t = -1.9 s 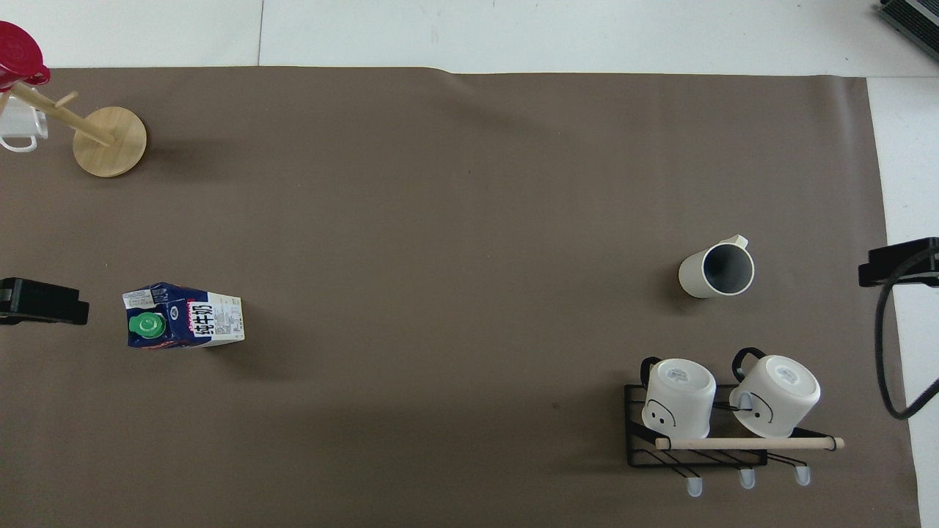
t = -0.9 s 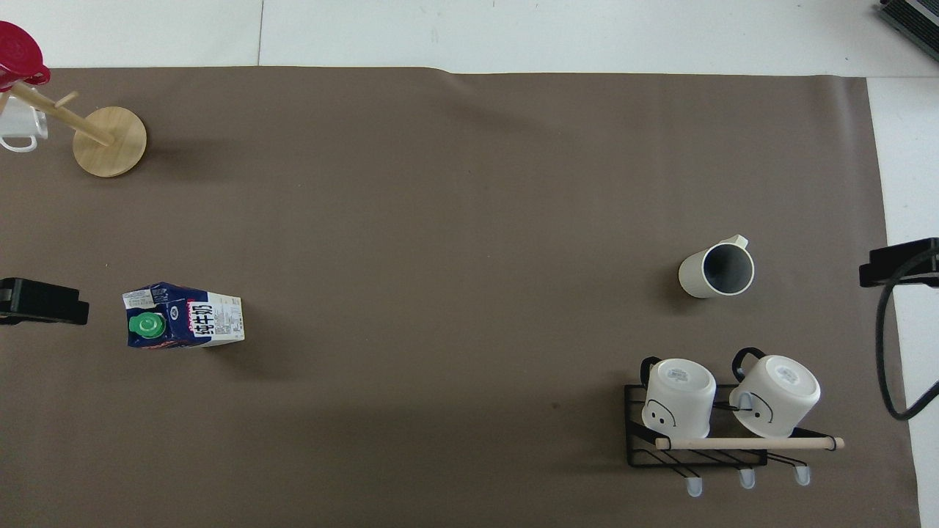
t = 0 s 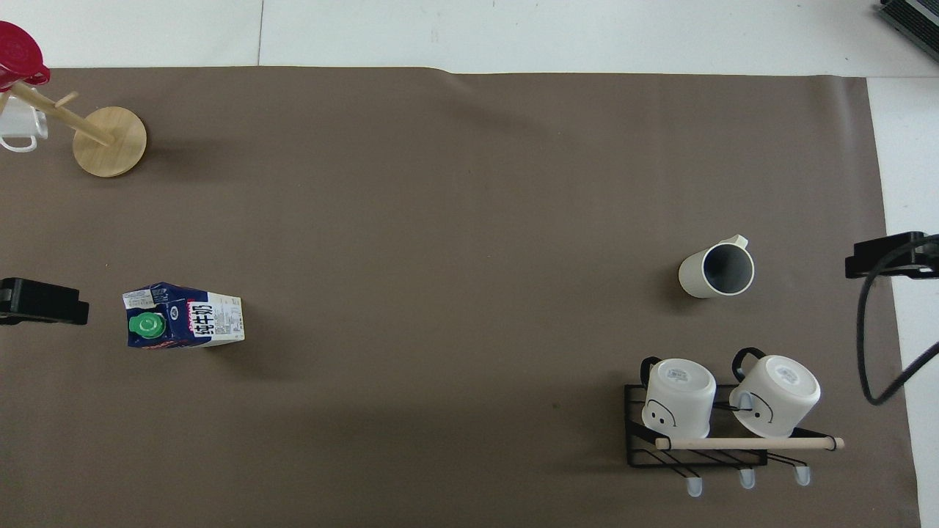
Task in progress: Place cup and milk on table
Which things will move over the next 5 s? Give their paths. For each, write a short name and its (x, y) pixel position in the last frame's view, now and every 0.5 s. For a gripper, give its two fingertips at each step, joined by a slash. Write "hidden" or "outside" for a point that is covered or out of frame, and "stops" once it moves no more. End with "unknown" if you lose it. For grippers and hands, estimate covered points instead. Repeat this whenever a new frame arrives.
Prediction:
white cup with dark interior: (716, 270) (716, 270) (716, 270) (716, 270) (716, 270) (719, 267) (722, 243) (667, 248) (627, 252) hidden hidden
robot's right gripper: outside/(853, 267) (829, 250)/(757, 246) (748, 244)/(688, 237) (729, 262)/(674, 255) (725, 269)/(674, 263) (702, 264)/(692, 263) (699, 233)/(696, 232) (653, 225)/(651, 224) (591, 244)/(589, 242) (517, 280)/(515, 278) (480, 283)/(478, 281)

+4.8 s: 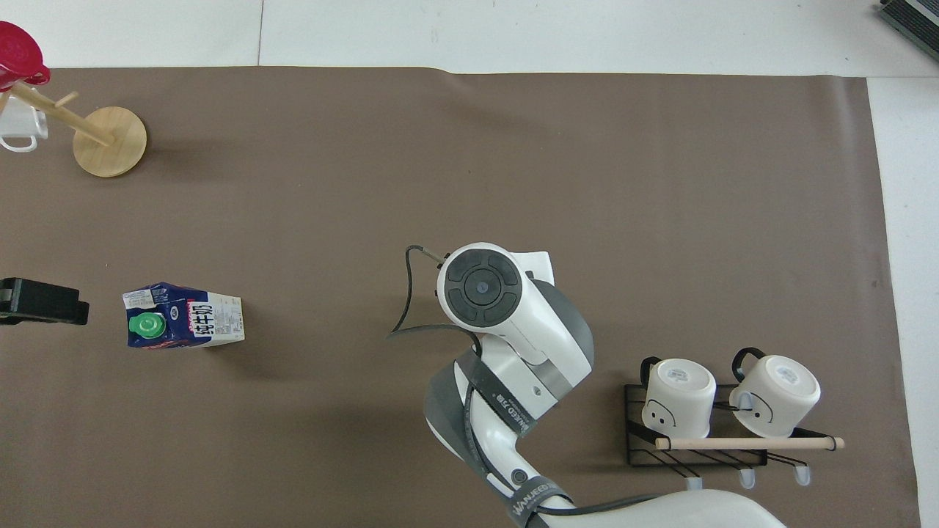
robot's left gripper: (71, 311)/outside (71, 311)/outside (74, 311)/outside (63, 310)/outside (60, 310)/outside (105, 293)/(21, 297) (161, 289)/(89, 290) (168, 297)/(99, 293) (173, 314)/(107, 312) (178, 318)/(113, 315) (176, 317)/(127, 314)
robot's right gripper: (481, 288)/(479, 286) (477, 280)/(475, 278) (475, 278)/(473, 277) (476, 280)/(472, 278) (497, 285)/(458, 265) (529, 263)/(474, 240) (628, 253)/(563, 236) (771, 234)/(699, 223) (864, 223)/(787, 216) (921, 216)/(834, 207) outside/(866, 234)

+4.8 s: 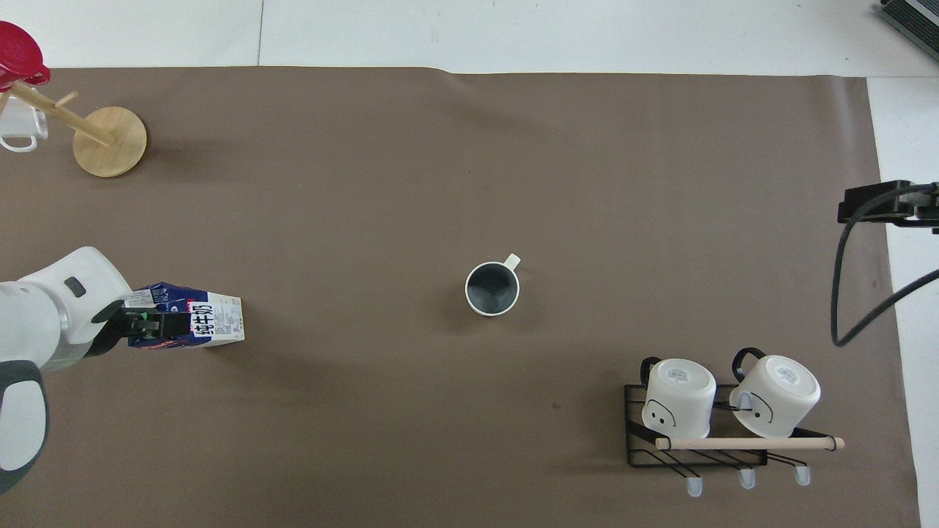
blue milk carton: (183, 317) (183, 313) (186, 302) (227, 298) (351, 302) (369, 288) (384, 282) (395, 279) (396, 284) stops
robot's left gripper: (177, 317)/(120, 314) (171, 316)/(142, 314) (172, 297)/(141, 296) (284, 306)/(253, 308) (352, 297)/(322, 301) (370, 273)/(342, 277) (393, 269)/(365, 273) (397, 274)/(369, 277) (398, 280)/(371, 282) (400, 284)/(368, 285) (410, 280)/(347, 283)
robot's right gripper: outside/(861, 229) outside/(861, 242) outside/(862, 258) stops

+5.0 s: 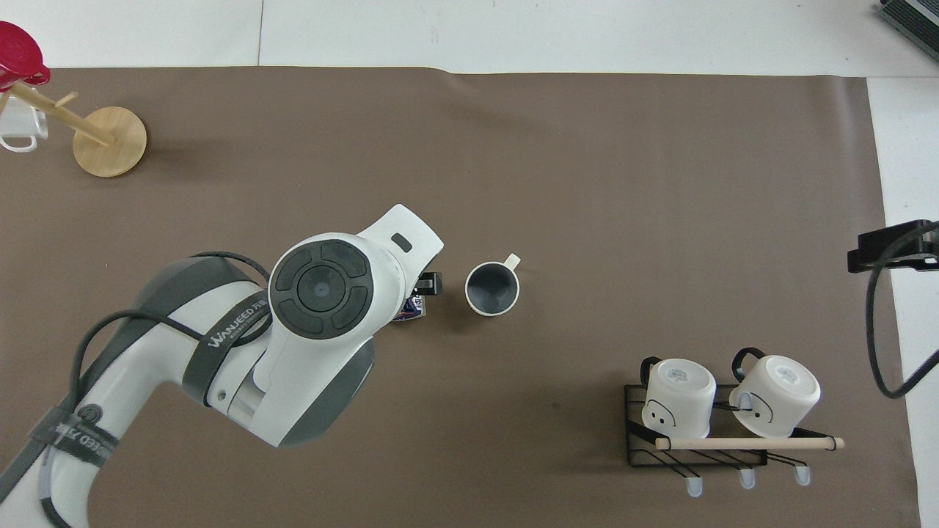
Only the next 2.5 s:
robot's left gripper: (411, 280)/(348, 283) (322, 266)/(246, 269) (153, 242)/(65, 236) (87, 249)/outside (104, 255)/(15, 250) (106, 254)/(17, 250)

